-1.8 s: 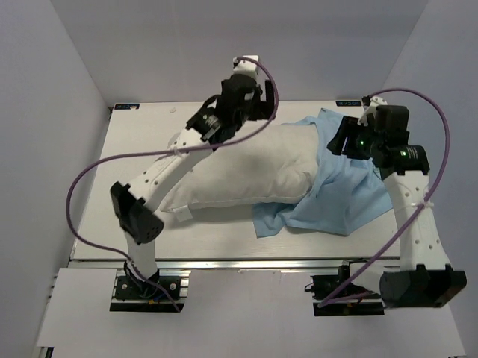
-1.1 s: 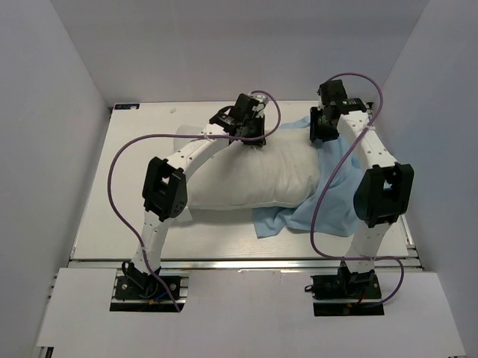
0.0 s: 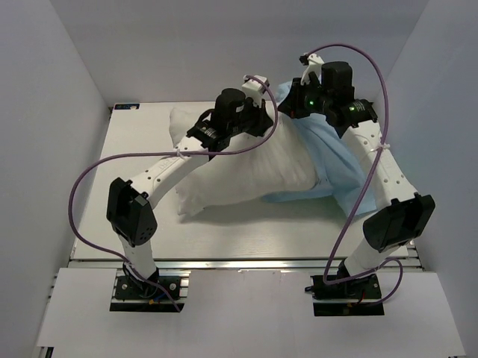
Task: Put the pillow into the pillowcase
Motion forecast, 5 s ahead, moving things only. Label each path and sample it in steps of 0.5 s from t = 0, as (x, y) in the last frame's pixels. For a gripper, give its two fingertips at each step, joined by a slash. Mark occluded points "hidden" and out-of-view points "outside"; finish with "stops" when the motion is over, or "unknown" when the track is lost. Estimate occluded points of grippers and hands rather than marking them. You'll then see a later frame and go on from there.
white pillow: (244, 157) (238, 178) (236, 182) (234, 186) (232, 185) (231, 184) (229, 186) (223, 175) (222, 173) stops
light blue pillowcase: (333, 155) (337, 177) (337, 176) (336, 185) (331, 177) (326, 168) (314, 141) (314, 153) (311, 150) (308, 145) (308, 144)
robot's left gripper: (274, 123)/(274, 123) (260, 146)/(260, 146) (259, 160)/(259, 160) (257, 164)/(257, 164) (257, 164)/(257, 164) (259, 142)/(259, 142) (251, 132)/(251, 132) (235, 113)/(260, 118) (227, 154)/(247, 169) (233, 184)/(238, 188) (236, 171)/(236, 171)
robot's right gripper: (277, 108)/(277, 108) (282, 132)/(298, 129) (293, 103)/(314, 100) (293, 142)/(311, 136) (286, 127)/(286, 127) (235, 130)/(235, 130) (228, 128)/(231, 128) (242, 107)/(263, 104) (284, 150)/(308, 150) (292, 176)/(315, 178) (287, 170)/(302, 172)

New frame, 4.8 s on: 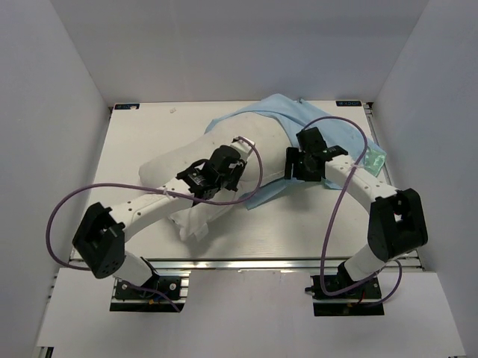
white pillow: (222, 172) (224, 169) (233, 167) (242, 167) (246, 174) (248, 175) (249, 177) (215, 173) (215, 190) (213, 195) (211, 194)
light blue pillowcase: (308, 145) (308, 143) (318, 188) (325, 226) (318, 233) (318, 233) (317, 228) (310, 193) (316, 188) (311, 184) (305, 174)
robot's left gripper: (237, 176)/(237, 176) (237, 167)/(237, 167) (253, 143)/(253, 143) (248, 168)/(248, 168) (228, 170)/(251, 178) (233, 139)/(257, 145) (243, 158)/(243, 158) (228, 144)/(228, 144) (216, 172)/(217, 172) (205, 165)/(229, 167) (212, 172)/(234, 180)
robot's right gripper: (287, 177)/(305, 179) (289, 158)/(289, 158) (254, 167)/(254, 167) (256, 208)/(263, 202) (277, 186)/(299, 177) (297, 179)/(321, 181) (301, 177)/(301, 177) (242, 137)/(242, 137) (229, 153)/(238, 152) (263, 159)/(286, 155) (280, 188)/(302, 190)

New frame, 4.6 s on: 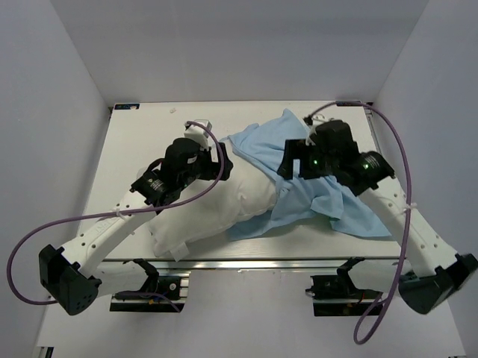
white pillow: (212, 195) (211, 194) (209, 183) (211, 180) (211, 178) (240, 166) (260, 160) (254, 171) (253, 172) (251, 179) (247, 195)
light blue pillowcase: (308, 182) (304, 170) (282, 147) (278, 144) (278, 143) (316, 154) (343, 169) (339, 193) (338, 194) (337, 196) (335, 203)
robot's left gripper: (208, 161)/(232, 164) (214, 175)/(236, 185) (223, 185)/(243, 197) (234, 185)/(234, 185) (236, 178)/(236, 178) (254, 140)/(254, 140) (261, 144)/(261, 144) (232, 171)/(255, 169) (213, 141)/(239, 137) (219, 136)/(243, 132) (234, 160)/(254, 158)
robot's right gripper: (277, 171)/(300, 169) (276, 172)/(296, 175) (274, 150)/(294, 150) (280, 186)/(300, 183) (277, 167)/(281, 167) (273, 143)/(273, 143) (266, 190)/(267, 190) (271, 189)/(287, 181) (289, 128)/(313, 127) (289, 156)/(295, 155) (287, 180)/(289, 179)

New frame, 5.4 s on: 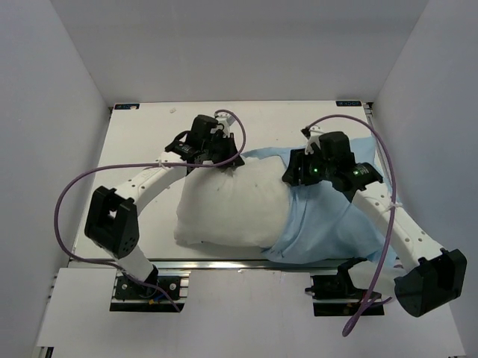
white pillow: (246, 202) (246, 202) (243, 194) (241, 185) (242, 173) (237, 167) (232, 158) (231, 148) (233, 147) (236, 144) (237, 143)
light blue pillowcase: (334, 205) (333, 208) (329, 203) (325, 198) (305, 197) (303, 181) (302, 167) (306, 165) (305, 159) (303, 140) (303, 133)
robot's left gripper: (244, 164)/(244, 164) (244, 162)/(244, 162) (243, 163)/(243, 163) (248, 154)/(248, 154) (235, 127)/(235, 127) (227, 141)/(227, 141) (212, 135)/(237, 129) (193, 157)/(219, 155) (200, 177)/(223, 184) (203, 162)/(224, 175) (223, 172)/(223, 172)
robot's right gripper: (283, 177)/(296, 175) (271, 139)/(291, 132) (288, 158)/(299, 153) (268, 144)/(268, 144) (227, 130)/(227, 130) (217, 133)/(217, 133) (241, 109)/(261, 108) (274, 184)/(295, 182) (280, 161)/(301, 166) (288, 136)/(308, 139) (288, 163)/(309, 162)

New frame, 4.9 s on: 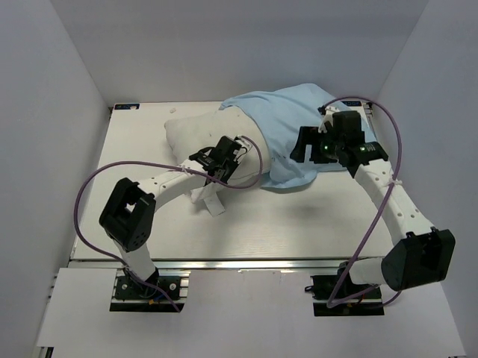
white pillow: (235, 143) (250, 142) (254, 142) (279, 153) (277, 163) (276, 168) (276, 168) (276, 166) (270, 154) (263, 172) (260, 184)
light blue pillowcase: (301, 133) (322, 133) (325, 134) (336, 155) (343, 179) (342, 183) (342, 183) (341, 183) (335, 177) (333, 182) (329, 186)
robot's left gripper: (222, 174)/(222, 174) (243, 154)/(243, 154) (248, 152)/(248, 152) (269, 153)/(269, 153) (257, 171)/(261, 172) (228, 155)/(253, 159) (225, 125)/(247, 120) (254, 140)/(254, 140) (254, 103)/(254, 103) (247, 154)/(247, 154) (246, 171)/(246, 171)
robot's right gripper: (290, 156)/(311, 156) (277, 179)/(298, 175) (289, 165)/(289, 165) (269, 175)/(269, 175) (261, 195)/(277, 185) (282, 154)/(305, 145) (306, 127)/(332, 126) (312, 125)/(338, 124) (312, 108)/(338, 108) (295, 117)/(318, 115) (279, 125)/(295, 112)

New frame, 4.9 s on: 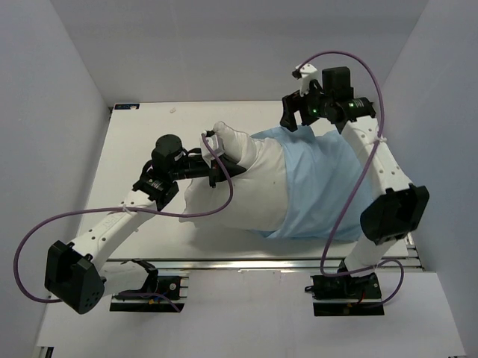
white pillow: (261, 183) (259, 185) (258, 185) (254, 173) (252, 155) (248, 153) (245, 151) (245, 151) (245, 151) (242, 149) (247, 158)
light blue pillowcase: (329, 186) (328, 186) (327, 185) (316, 168) (298, 130) (288, 118) (282, 115) (282, 115) (282, 115) (280, 119) (304, 162)
robot's left gripper: (247, 170)/(247, 170) (245, 174)/(245, 174) (243, 175)/(243, 175) (246, 160)/(246, 160) (250, 148)/(250, 148) (242, 145)/(242, 145) (229, 141)/(229, 141) (226, 141)/(226, 141) (226, 141)/(226, 141) (227, 137)/(227, 137) (222, 137)/(222, 137)
robot's right gripper: (281, 123)/(299, 112) (273, 141)/(282, 126) (275, 137)/(279, 132) (250, 134)/(250, 134) (221, 115)/(221, 115) (211, 123)/(211, 123) (214, 111)/(235, 102) (257, 141)/(277, 135) (267, 142)/(276, 140) (249, 155)/(249, 155) (220, 163)/(220, 163)

